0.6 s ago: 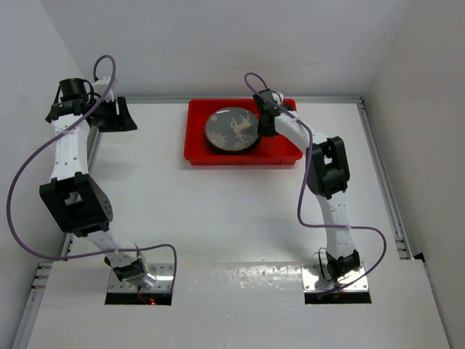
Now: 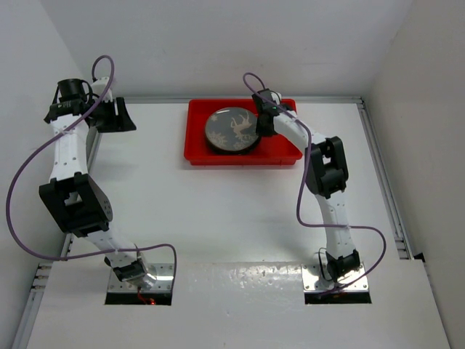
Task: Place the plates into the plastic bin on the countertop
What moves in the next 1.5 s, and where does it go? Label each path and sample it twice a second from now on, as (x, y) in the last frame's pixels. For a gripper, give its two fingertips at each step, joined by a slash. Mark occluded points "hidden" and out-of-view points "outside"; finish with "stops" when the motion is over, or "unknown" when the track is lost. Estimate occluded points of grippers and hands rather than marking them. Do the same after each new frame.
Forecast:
robot's left gripper: (121, 127)/(135, 127) (118, 129)/(132, 128) (106, 127)/(121, 127) (101, 130)/(117, 129)
robot's right gripper: (266, 134)/(266, 134) (279, 141)/(279, 141) (322, 131)/(343, 144) (329, 147)/(348, 163)

